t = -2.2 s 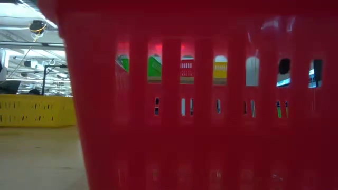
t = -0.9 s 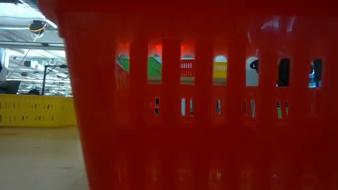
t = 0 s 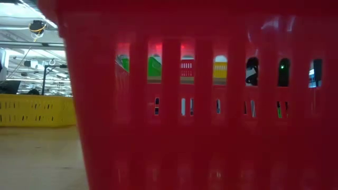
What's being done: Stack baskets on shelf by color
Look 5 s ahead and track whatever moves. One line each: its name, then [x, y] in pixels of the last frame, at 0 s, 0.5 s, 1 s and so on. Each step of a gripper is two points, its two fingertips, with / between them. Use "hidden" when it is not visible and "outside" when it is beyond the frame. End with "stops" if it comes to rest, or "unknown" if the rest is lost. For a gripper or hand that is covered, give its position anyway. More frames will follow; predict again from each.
green plastic basket: [290, 111] [290, 111] [309, 97] [270, 75] [232, 53] [200, 52] [183, 86] [176, 109] stops
right gripper: [284, 111]/[288, 112] [285, 111]/[288, 112] [321, 92]/[324, 92] [282, 69]/[285, 70] [243, 47]/[245, 47] [212, 45]/[215, 45] [198, 80]/[200, 80] [191, 107]/[196, 107] [202, 85]/[212, 86] [227, 44]/[238, 45] outside

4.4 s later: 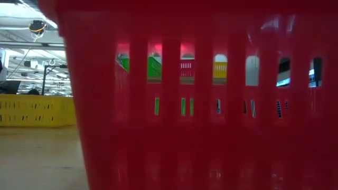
green plastic basket: [176, 109] [176, 109] [176, 109] [176, 109] [176, 109] [176, 109] [176, 109] [165, 85] hidden hidden hidden
left gripper: outside outside [126, 91]/[133, 91] [131, 96]/[139, 95] [140, 104]/[149, 102] [147, 108]/[152, 107] [148, 109]/[151, 108] [134, 81]/[137, 81] [116, 42]/[119, 42] [108, 18]/[111, 18] [113, 18]/[115, 18]

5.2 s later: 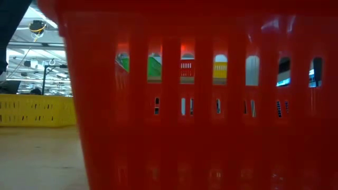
green plastic basket: hidden [136, 46] [138, 53] [139, 60] [138, 63] stops
left gripper: [115, 25]/[118, 25] [117, 40]/[120, 40] [118, 50]/[121, 50] [117, 55]/[123, 54] [114, 51]/[125, 51] [113, 44]/[124, 44] [109, 35]/[120, 35] [98, 25]/[110, 25] outside outside outside

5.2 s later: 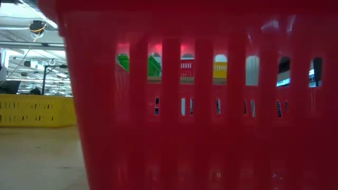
red plastic basket: [201, 95] [201, 95] [210, 95] [225, 100] [220, 65] [208, 24] [189, 5] [188, 4] [193, 18] [192, 22] [181, 34]
right gripper: outside [266, 79]/[301, 77] [279, 112]/[298, 111] [286, 121]/[294, 120] [269, 84]/[274, 83] [246, 39]/[250, 39] [221, 8]/[224, 9] [201, 6]/[204, 7] [209, 17]/[211, 18] [207, 20]/[209, 21] [195, 34]/[196, 35]

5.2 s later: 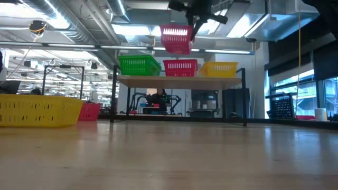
red plastic basket: [177, 39] [181, 53] [182, 54] [177, 66] stops
left gripper: outside outside outside outside outside outside outside outside [73, 73]/[81, 73] [70, 85]/[77, 85] [71, 94]/[80, 95]
right gripper: [190, 40]/[191, 41] [195, 54]/[196, 55] [196, 56]/[199, 57] [191, 51]/[195, 52] [186, 26]/[189, 27] outside outside outside outside outside outside

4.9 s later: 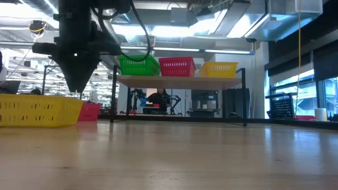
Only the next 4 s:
yellow plastic basket: [38, 111] [38, 111] [46, 111] [69, 105] [94, 101] [111, 104] [131, 108] [136, 110] [136, 113]
left gripper: [72, 92]/[80, 93] [69, 102]/[77, 103] [71, 108]/[75, 109] [80, 101]/[82, 102] [89, 95]/[91, 96] [103, 102]/[105, 103] [127, 108]/[129, 109] [126, 84]/[138, 85] [119, 54]/[142, 54]

